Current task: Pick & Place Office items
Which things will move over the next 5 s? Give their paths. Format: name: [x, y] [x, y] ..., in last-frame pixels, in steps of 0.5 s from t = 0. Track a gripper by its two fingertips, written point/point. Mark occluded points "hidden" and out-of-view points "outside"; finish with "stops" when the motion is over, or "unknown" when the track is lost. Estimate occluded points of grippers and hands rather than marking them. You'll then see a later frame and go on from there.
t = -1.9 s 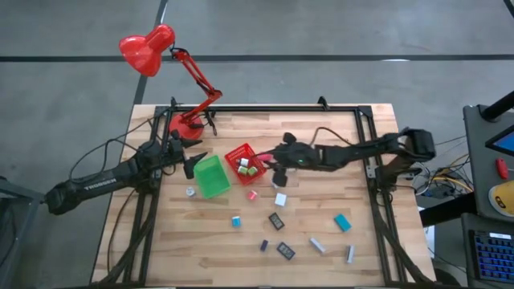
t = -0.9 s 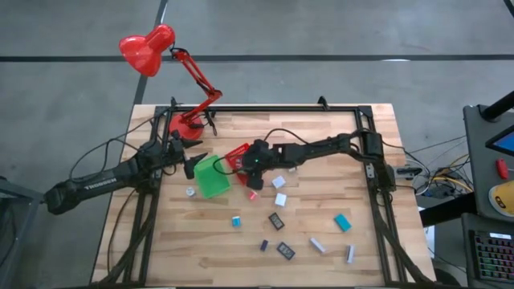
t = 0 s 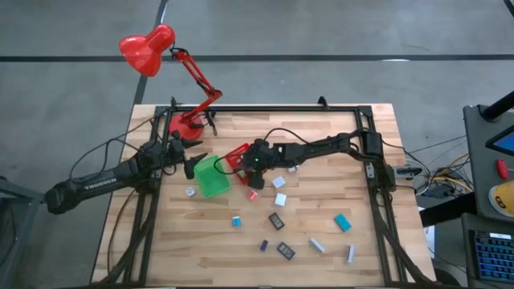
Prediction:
robot's right gripper: [245, 172]/[247, 159] [249, 164]/[250, 150] [275, 168]/[274, 154] [287, 170]/[286, 157] [289, 174]/[289, 161] [289, 174]/[289, 161] [290, 174]/[290, 161] [291, 175]/[290, 163] [292, 176]/[292, 164] [291, 175]/[292, 163] [287, 175]/[287, 166]

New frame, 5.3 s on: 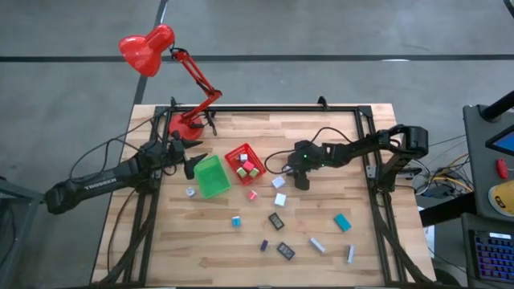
small white sharpener: [290, 169] [288, 163] [285, 157] [265, 153] [245, 157] stops
robot's right gripper: [287, 174]/[287, 165] [287, 171]/[288, 165] [281, 161]/[281, 154] [260, 157]/[261, 150] [241, 163]/[241, 156] [242, 167]/[242, 160] [242, 167]/[242, 160] [241, 169]/[241, 159] [241, 169]/[241, 157] [245, 164]/[245, 151] [264, 176]/[265, 164]

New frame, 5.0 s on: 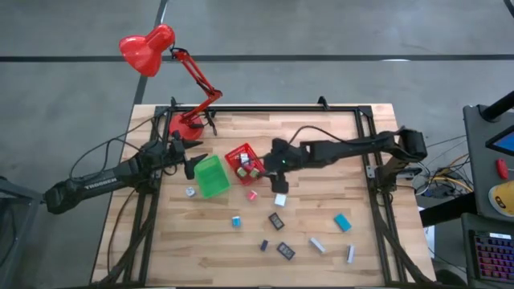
white square box: [280, 199] [280, 199] [280, 199] [280, 199] [280, 199] [280, 199] [280, 199] [279, 199] [274, 196] [258, 173] [251, 168]
robot's right gripper: [264, 176]/[265, 164] [278, 196]/[275, 184] [281, 200]/[276, 189] [284, 207]/[275, 198] [285, 205]/[276, 197] [285, 205]/[276, 198] [284, 207]/[275, 199] [282, 206]/[275, 199] [277, 203]/[270, 196] [255, 178]/[252, 167] [248, 171]/[247, 160]

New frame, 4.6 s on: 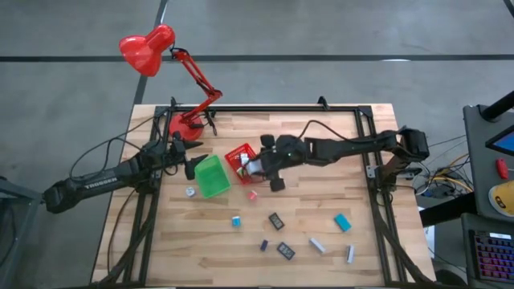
robot's right gripper: [252, 173]/[250, 162] [248, 172]/[247, 162] [246, 175]/[245, 166] [245, 177]/[245, 167] [246, 179]/[244, 165] [241, 175]/[239, 160] [256, 173]/[254, 160] [279, 188]/[273, 176] stops

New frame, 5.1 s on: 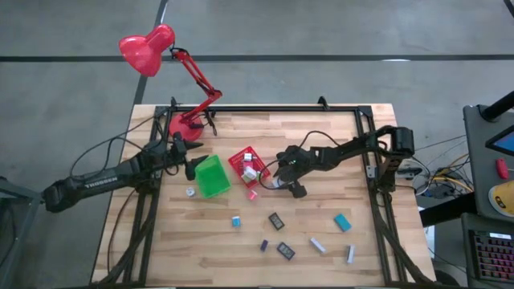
pale lavender square box: [278, 182] [279, 182] [277, 178] [275, 165] [261, 153] [244, 154] [238, 159] [238, 162] stops
robot's right gripper: [278, 189]/[273, 177] [277, 188]/[273, 179] [275, 186]/[272, 178] [271, 171]/[270, 162] [257, 156]/[258, 147] [238, 160]/[239, 152] [235, 163]/[237, 155] [236, 165]/[237, 157] [236, 167]/[238, 156] [233, 160]/[234, 149] [246, 168]/[247, 155]

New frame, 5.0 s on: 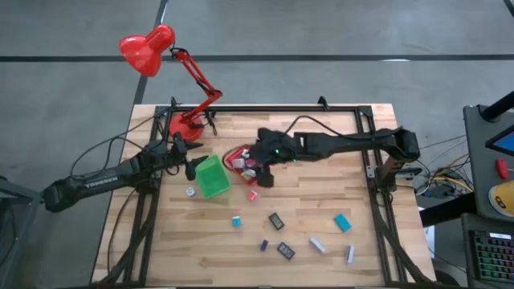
robot's right gripper: [246, 168]/[247, 155] [256, 182]/[258, 169] [262, 193]/[258, 182] [259, 200]/[253, 189] [261, 200]/[255, 189] [258, 202]/[253, 191] [251, 204]/[246, 194] [252, 201]/[247, 190] stops

